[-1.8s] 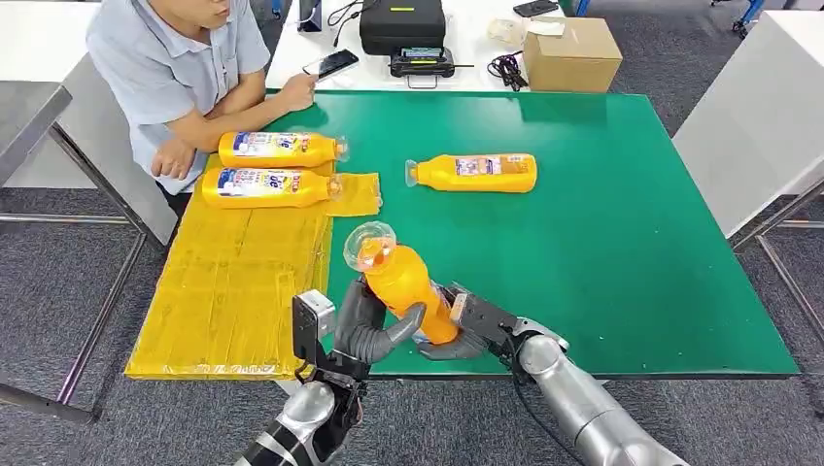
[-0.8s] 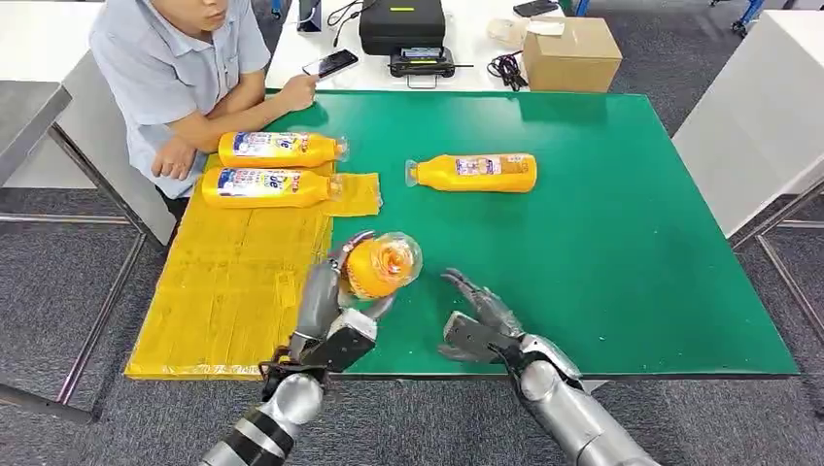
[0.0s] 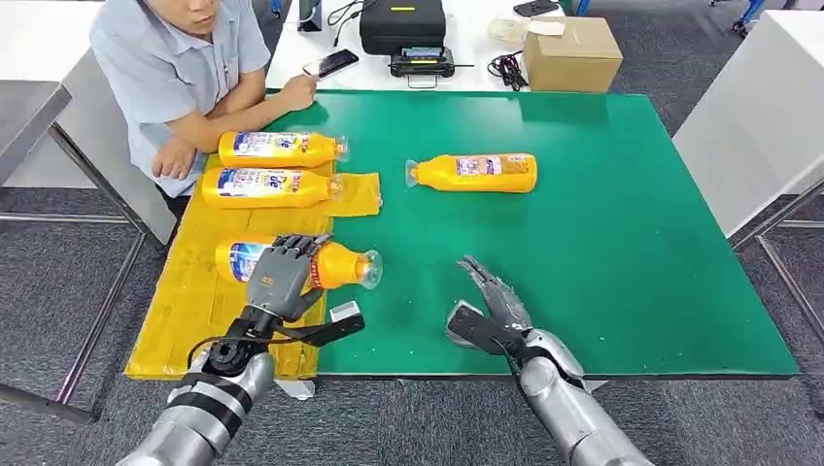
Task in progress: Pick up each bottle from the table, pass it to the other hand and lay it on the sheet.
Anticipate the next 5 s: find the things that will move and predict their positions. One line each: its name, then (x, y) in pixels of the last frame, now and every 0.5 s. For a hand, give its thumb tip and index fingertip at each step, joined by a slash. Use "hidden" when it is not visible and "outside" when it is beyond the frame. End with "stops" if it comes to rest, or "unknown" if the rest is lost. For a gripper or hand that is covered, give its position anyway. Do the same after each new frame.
orange detergent bottle: (294, 263) (281, 269) (285, 266) (289, 263) (294, 260) (294, 260) (294, 260) (294, 260) (286, 254) (256, 229) (256, 229)
orange detergent bottle: (474, 173) (474, 173) (474, 173) (474, 173) (474, 173) (479, 217) (484, 262) (487, 297) (482, 295) (483, 283) (484, 279)
left robot hand: (322, 288)/(327, 237) (309, 291)/(323, 248) (317, 292)/(333, 244) (325, 294)/(343, 239) (333, 295)/(353, 234) (350, 323)/(342, 248) (366, 351)/(332, 261) (381, 368)/(326, 268) (394, 349)/(344, 254) (410, 353)/(367, 258) (417, 360)/(380, 265)
right robot hand: (449, 335)/(460, 261) (442, 331)/(452, 259) (442, 332)/(455, 260) (442, 333)/(458, 261) (443, 335)/(461, 263) (447, 326)/(471, 253) (452, 317)/(480, 244) (463, 313)/(493, 240) (494, 322)/(515, 250) (500, 308)/(522, 237) (503, 303)/(522, 239)
human hand on the right: (306, 77)/(318, 77) (306, 77)/(318, 76) (306, 77)/(318, 76) (306, 77)/(318, 77) (306, 77)/(318, 77) (348, 148)/(352, 159) (390, 220)/(387, 240) (410, 269)/(402, 296) (339, 236)/(335, 256) (280, 205)/(275, 221) (283, 129)/(287, 137)

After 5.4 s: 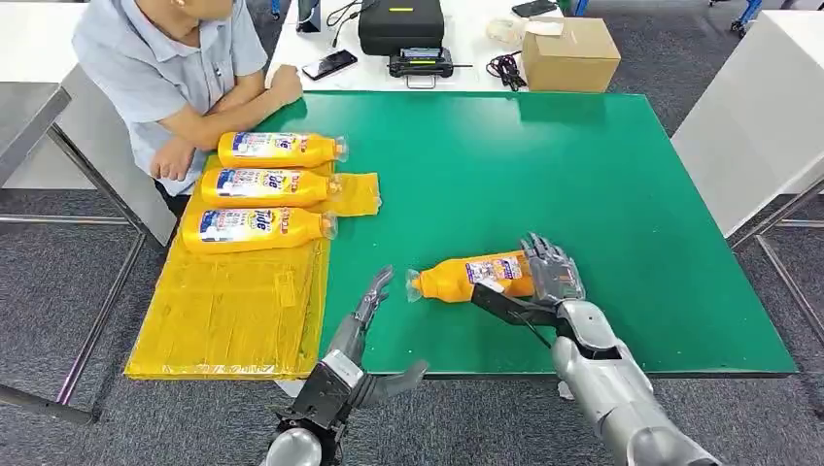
orange detergent bottle: (485, 277) (483, 274) (480, 272) (472, 271) (455, 271) (436, 279) (416, 292) (397, 304) (388, 307) (385, 304) (385, 300)
left robot hand: (424, 366)/(390, 270) (429, 369)/(399, 271) (434, 372)/(407, 271) (426, 362)/(400, 276) (396, 332)/(369, 287) (387, 324)/(358, 291) (393, 331)/(359, 292) (398, 337)/(361, 293) (399, 333)/(360, 290) (396, 323)/(356, 284) (397, 316)/(356, 280)
right robot hand: (506, 299)/(523, 241) (501, 296)/(514, 244) (496, 293)/(506, 248) (487, 295)/(494, 252) (471, 306)/(478, 258) (453, 318)/(459, 266) (433, 332)/(438, 277) (413, 345)/(418, 288) (404, 350)/(411, 292) (401, 350)/(413, 292) (402, 351)/(406, 277)

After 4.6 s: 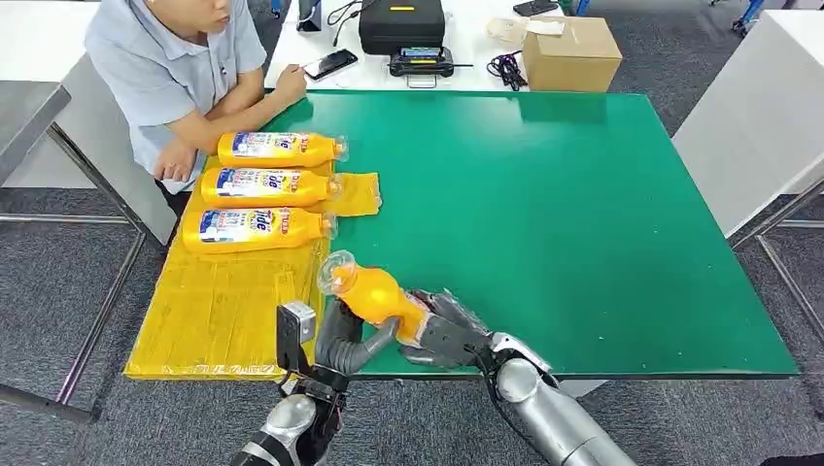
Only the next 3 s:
orange detergent bottle: (385, 304) (385, 299) (365, 294) (345, 290) (324, 286) (284, 281) (251, 277)
left robot hand: (395, 321)/(355, 283) (398, 315)/(357, 279) (381, 316)/(354, 272) (363, 316)/(351, 266) (346, 317)/(348, 259) (309, 307)/(312, 254) (279, 299)/(283, 251)
right robot hand: (400, 350)/(413, 292) (403, 351)/(404, 273) (415, 349)/(424, 273) (426, 347)/(443, 274) (438, 345)/(462, 274) stops

